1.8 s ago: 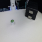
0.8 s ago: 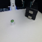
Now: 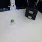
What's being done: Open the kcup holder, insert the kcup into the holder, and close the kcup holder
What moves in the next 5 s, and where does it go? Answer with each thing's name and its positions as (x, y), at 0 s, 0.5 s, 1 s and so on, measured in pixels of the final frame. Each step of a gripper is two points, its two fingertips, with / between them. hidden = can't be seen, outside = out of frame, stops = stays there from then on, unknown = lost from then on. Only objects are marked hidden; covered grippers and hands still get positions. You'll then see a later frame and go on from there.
black k-cup holder drawer with silver handle: (32, 10) (32, 10) (32, 10) (32, 10) (32, 10) (32, 10) (32, 10) (31, 11) (31, 12) (31, 14) (31, 15)
robot gripper with teal finger pads: (28, 5)/(34, 7) (29, 8)/(34, 10) (29, 10)/(34, 12) (29, 12)/(34, 14) (29, 13)/(33, 14) (29, 13)/(33, 14) (29, 14)/(33, 15) (28, 15)/(32, 17) (28, 17)/(32, 18) (27, 19)/(32, 20) (26, 21)/(31, 23)

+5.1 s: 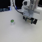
robot gripper with teal finger pads: (26, 21)/(31, 23) (25, 21)/(32, 24) (24, 19)/(31, 23) (22, 15)/(27, 21) (19, 14)/(22, 20) (16, 14)/(18, 21) (13, 16)/(14, 23) (11, 18)/(12, 25) (11, 19)/(12, 25) (12, 18)/(12, 25) (12, 18)/(13, 25)

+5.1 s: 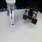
white k-cup with green lid: hidden hidden hidden hidden (15, 16) (19, 11) (23, 8) (25, 8) (27, 8) (29, 9) (30, 10)
robot gripper with teal finger pads: (12, 19)/(13, 25) (12, 20)/(13, 27) (12, 21)/(13, 25) (13, 21)/(13, 23) (15, 15)/(16, 18) (19, 9)/(20, 12) (22, 7)/(25, 9) (24, 6)/(27, 8) (26, 6)/(29, 8) (27, 8)/(30, 9) (29, 9)/(32, 11)

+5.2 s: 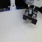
white k-cup with green lid: (31, 11) (31, 11) (31, 11) (31, 10) (31, 12) (31, 13) (30, 14) stops
robot gripper with teal finger pads: (29, 10)/(32, 11) (29, 10)/(32, 11) (29, 10)/(32, 11) (30, 9)/(33, 11) (29, 11)/(32, 12) (29, 12)/(32, 14) (28, 12)/(33, 15) (28, 11)/(34, 13) (27, 10)/(34, 12) (26, 13)/(33, 15) (24, 16)/(32, 19)

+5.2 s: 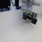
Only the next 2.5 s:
black k-cup holder drawer with silver handle: (30, 16) (30, 16) (31, 15) (31, 14) (31, 12) (32, 10)
robot gripper with teal finger pads: (24, 18)/(31, 21) (25, 21)/(32, 22) (26, 22)/(33, 22) (28, 21)/(34, 21) (30, 18)/(35, 18) (30, 16)/(35, 15)

